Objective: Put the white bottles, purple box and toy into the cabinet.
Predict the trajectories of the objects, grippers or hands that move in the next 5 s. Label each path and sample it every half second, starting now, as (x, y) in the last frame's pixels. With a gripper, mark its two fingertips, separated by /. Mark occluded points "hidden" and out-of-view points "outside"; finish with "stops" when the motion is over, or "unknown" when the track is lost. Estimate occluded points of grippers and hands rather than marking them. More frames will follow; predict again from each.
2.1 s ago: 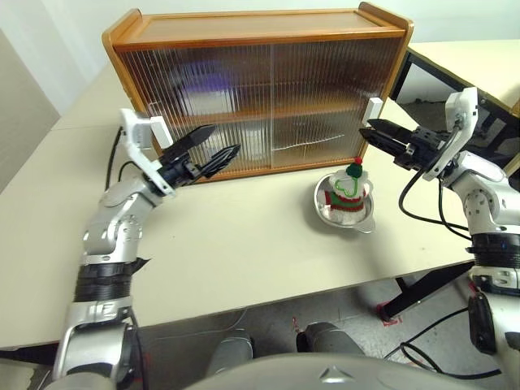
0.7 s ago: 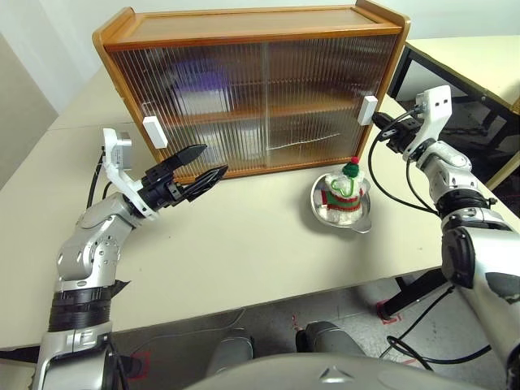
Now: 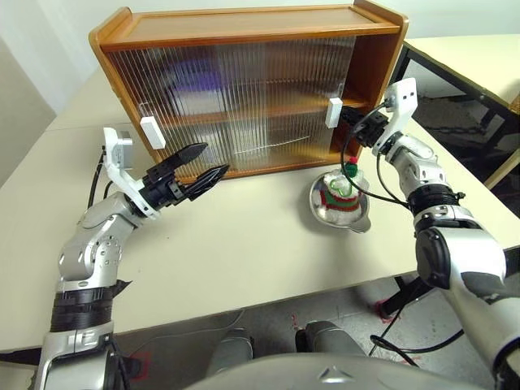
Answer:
ribbed glass sliding door with white handle: (288, 103) (263, 106) (236, 108) (223, 110) stops
white plush toy with green hat: (341, 194) (341, 194) (341, 194) (341, 194) (341, 194) (341, 194) (341, 194) (341, 194) (341, 194) (339, 194) (353, 175)
left gripper: (208, 144)/(230, 165) (209, 143)/(231, 164) (209, 141)/(232, 163) (210, 141)/(232, 163) (214, 141)/(236, 163) (220, 141)/(241, 163) (219, 141)/(240, 163) (215, 140)/(236, 162) stops
right gripper: (336, 112)/(340, 107) (313, 110)/(316, 106) (287, 113)/(290, 109) (272, 115)/(275, 111) (294, 112)/(306, 105) (338, 129)/(361, 117) (360, 180)/(379, 165) (351, 203)/(366, 187) (342, 202)/(357, 186) (340, 196)/(347, 188) (359, 176)/(365, 169)

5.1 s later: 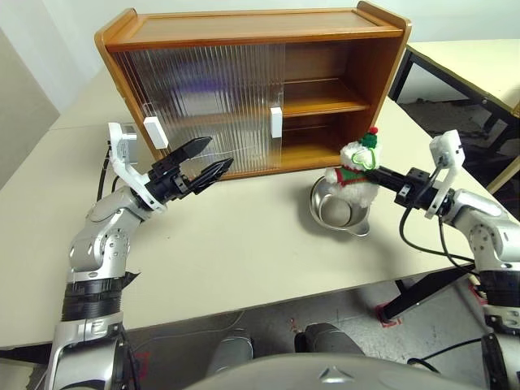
white plush toy with green hat: (356, 171) (353, 112) (338, 85) (327, 77) (325, 76) (323, 74) (322, 77) (325, 80) stops
right gripper: (362, 172)/(369, 166) (360, 117)/(366, 110) (343, 88)/(350, 83) (331, 78)/(339, 73) (328, 78)/(338, 72) (326, 81)/(342, 71) (328, 89)/(351, 74) (345, 115)/(370, 97) (364, 150)/(383, 145) (376, 166)/(380, 161) (372, 195)/(372, 172)

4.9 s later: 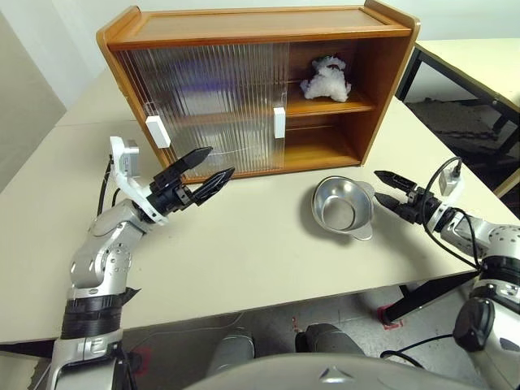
stainless steel bowl: (340, 203) (340, 203) (340, 201) (336, 185) (333, 169) (318, 151) (315, 147) (319, 144) stops
left gripper: (213, 147)/(235, 168) (212, 148)/(234, 169) (211, 147)/(233, 168) (210, 147)/(232, 168) (209, 146)/(231, 168) (206, 146)/(229, 167) (201, 146)/(224, 167) (199, 145)/(222, 167) (192, 145)/(217, 167) (190, 144)/(215, 167) (198, 144)/(222, 165)
right gripper: (374, 193)/(374, 171) (366, 197)/(364, 175) (365, 188)/(363, 175) (363, 173)/(362, 163) (360, 157)/(360, 150) (346, 143)/(347, 137) (342, 139)/(343, 134) (345, 140)/(346, 135) (343, 140)/(344, 134) (343, 145)/(347, 126) (349, 147)/(352, 125)

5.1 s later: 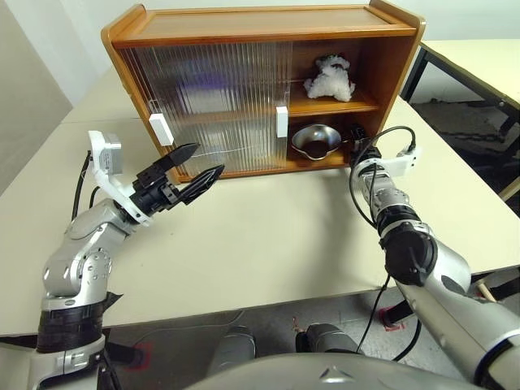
ribbed glass sliding door with white handle: (223, 110) (223, 110) (223, 110) (223, 110) (223, 110) (223, 110) (228, 109) (251, 107) (270, 106) (294, 104) (327, 102)
right gripper: (350, 147)/(353, 125) (321, 166)/(322, 162) (317, 171)/(320, 168) (309, 159)/(312, 156) (307, 157)/(310, 154) (297, 149)/(301, 145) (258, 133)/(262, 130) (284, 115)/(288, 113) (304, 109)/(309, 107) (331, 114)/(335, 111) (358, 115)/(363, 113)

